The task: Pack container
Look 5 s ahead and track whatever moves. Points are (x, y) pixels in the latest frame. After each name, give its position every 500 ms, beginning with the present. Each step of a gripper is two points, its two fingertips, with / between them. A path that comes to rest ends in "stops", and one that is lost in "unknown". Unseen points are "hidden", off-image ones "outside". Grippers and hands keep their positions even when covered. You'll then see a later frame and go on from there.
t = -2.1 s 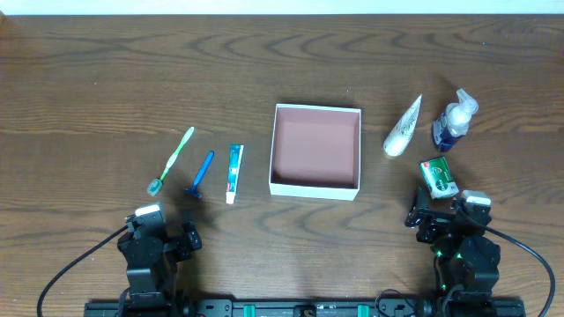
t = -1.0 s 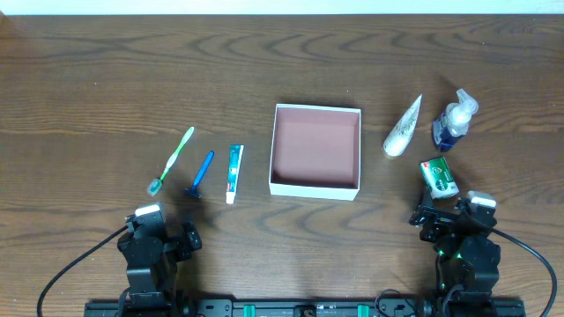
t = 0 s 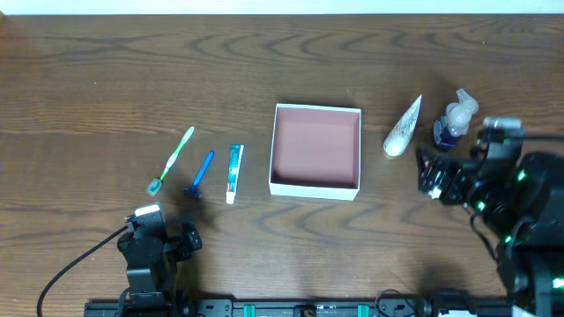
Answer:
white lotion tube: (403, 129) (403, 129) (402, 129) (401, 129) (369, 115) (331, 113) (293, 118) (282, 114) stops
robot's right gripper: (418, 143)/(468, 144) (406, 104)/(452, 113) (406, 112)/(425, 117) (406, 116)/(408, 116) (375, 103)/(375, 103) (336, 102)/(336, 102) (290, 106)/(294, 106) (284, 100)/(330, 96) (443, 74)/(496, 91) (454, 100)/(497, 115) (447, 112)/(471, 120)

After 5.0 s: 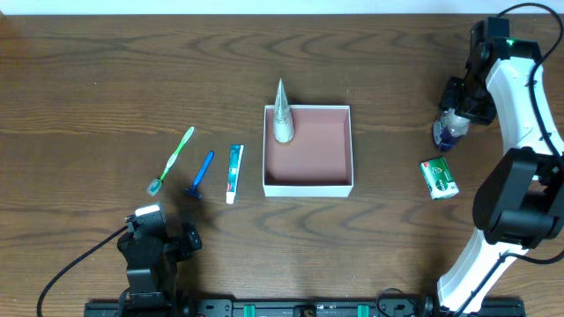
blue pump bottle: (453, 122) (453, 126) (416, 99) (352, 115) (312, 124) stops
green soap packet: (439, 178) (439, 178) (439, 179) hidden hidden (439, 179) (439, 179) (439, 179) (439, 179) (440, 178) (425, 165)
robot's right gripper: (447, 112)/(471, 120) (449, 119)/(467, 125) (411, 98)/(433, 100) (322, 115)/(342, 114) (299, 118)/(328, 118) (354, 112)/(403, 114) (427, 141)/(474, 147) (430, 166)/(466, 174) (425, 169)/(455, 175) (425, 173)/(451, 179) (421, 156)/(443, 160)

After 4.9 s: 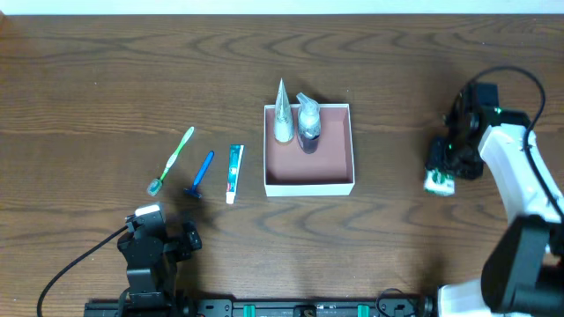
green soap packet: (440, 174) (368, 152) (327, 160) (324, 164) stops
robot's left gripper: (144, 217)/(188, 208) (144, 217)/(188, 208) (144, 217)/(188, 208) (144, 217)/(188, 208) (144, 217)/(188, 208) (157, 193)/(202, 192) (140, 139)/(188, 137) (141, 134)/(183, 137) (160, 148)/(185, 153) (167, 149)/(182, 153) (174, 153)/(176, 153)
robot's right gripper: (428, 167)/(450, 173) (335, 137)/(357, 136) (313, 155)/(335, 156) (310, 154)/(345, 154) (426, 96)/(472, 116) (449, 107)/(494, 133) stops

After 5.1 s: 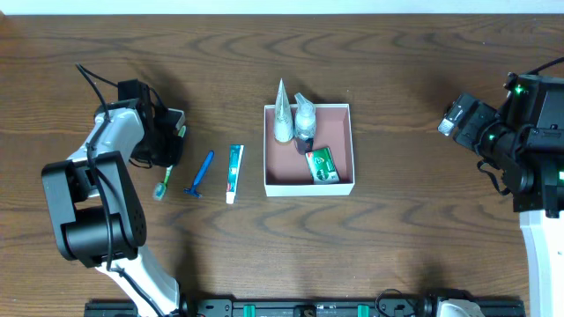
green toothbrush: (170, 163) (209, 164) (276, 170) hidden hidden (307, 172) stops
robot's left gripper: (175, 154)/(176, 154) (180, 116)/(182, 117) (287, 156)/(288, 158) (322, 160)/(322, 162) (304, 141)/(311, 168) (186, 130)/(218, 142) (198, 166)/(217, 170) (207, 172)/(208, 172) (211, 147)/(213, 148) (336, 157)/(336, 158) (328, 153)/(333, 174)

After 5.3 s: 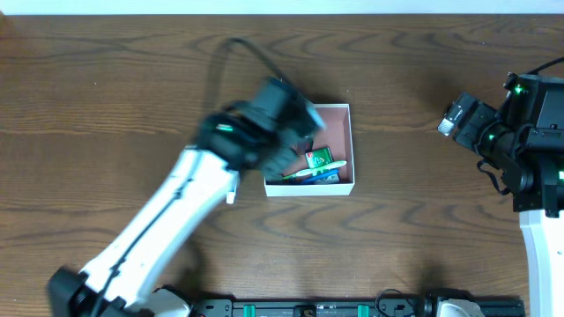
green toothbrush: (307, 172) (307, 172) (307, 172) (307, 172) (307, 172) (307, 172) (307, 172) hidden hidden (300, 158) (300, 158)
teal toothpaste tube: (234, 173) (233, 174) (233, 174) (234, 174) (235, 179) hidden hidden hidden (303, 174) stops
robot's left gripper: (271, 133)/(285, 152) (212, 148)/(232, 153) (221, 170)/(239, 174) (235, 170)/(251, 175) (237, 176)/(246, 178) (227, 145)/(235, 148) (300, 149)/(306, 156) (333, 153)/(341, 164) (282, 134)/(301, 156) (152, 130)/(206, 140) (150, 137)/(204, 146)

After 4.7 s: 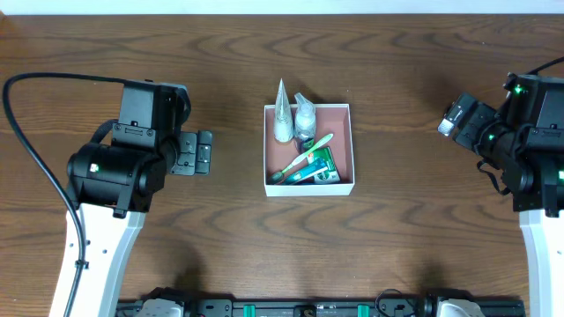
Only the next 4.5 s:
robot's left gripper: (151, 131)/(205, 140) (142, 136)/(197, 141) (143, 205)/(190, 202) (156, 218)/(200, 216) (154, 214)/(199, 212) stops
robot's right gripper: (448, 107)/(493, 133) (448, 107)/(493, 133) (448, 107)/(493, 133) (448, 107)/(493, 133) (448, 107)/(493, 133) (448, 107)/(493, 133) (454, 102)/(499, 126) (426, 177)/(467, 190) (417, 191)/(456, 201) (416, 190)/(455, 200)

